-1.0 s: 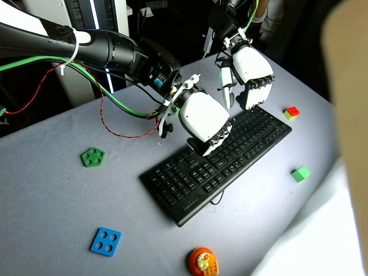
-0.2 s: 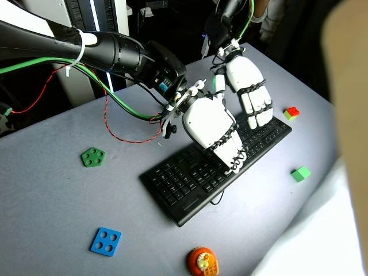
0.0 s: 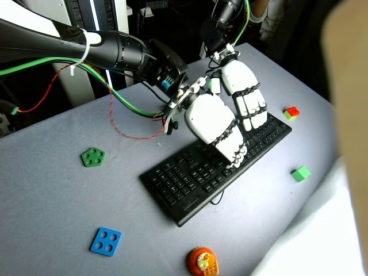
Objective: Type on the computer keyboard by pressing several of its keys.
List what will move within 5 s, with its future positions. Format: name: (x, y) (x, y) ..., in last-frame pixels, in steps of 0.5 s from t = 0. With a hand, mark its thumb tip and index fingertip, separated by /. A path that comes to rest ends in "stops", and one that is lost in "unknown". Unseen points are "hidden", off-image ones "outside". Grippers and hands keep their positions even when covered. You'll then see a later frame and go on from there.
left white robot hand: (228, 122)/(244, 150) (226, 124)/(241, 147) (227, 125)/(238, 146) (227, 125)/(236, 145) (226, 125)/(233, 145) (231, 117)/(241, 140) (231, 114)/(241, 138) (227, 114)/(234, 140) (220, 112)/(229, 141) (208, 114)/(220, 147) (204, 108)/(216, 141)
right white robot hand: (218, 112)/(248, 130) (219, 113)/(246, 132) (222, 115)/(247, 134) (222, 115)/(247, 134) (223, 115)/(246, 135) (224, 115)/(249, 135) (229, 117)/(256, 135) (232, 121)/(260, 136) (235, 125)/(262, 136) (244, 123)/(265, 135) (223, 126)/(259, 137)

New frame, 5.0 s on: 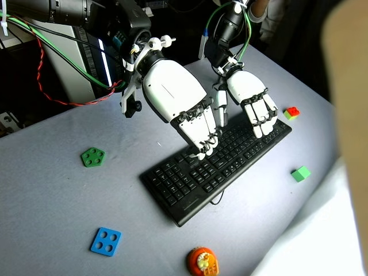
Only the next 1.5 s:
left white robot hand: (204, 108)/(216, 141) (204, 106)/(214, 141) (199, 98)/(210, 131) (195, 95)/(204, 122)
right white robot hand: (223, 126)/(259, 137) (221, 121)/(260, 139) (223, 108)/(252, 124) (227, 103)/(246, 109)

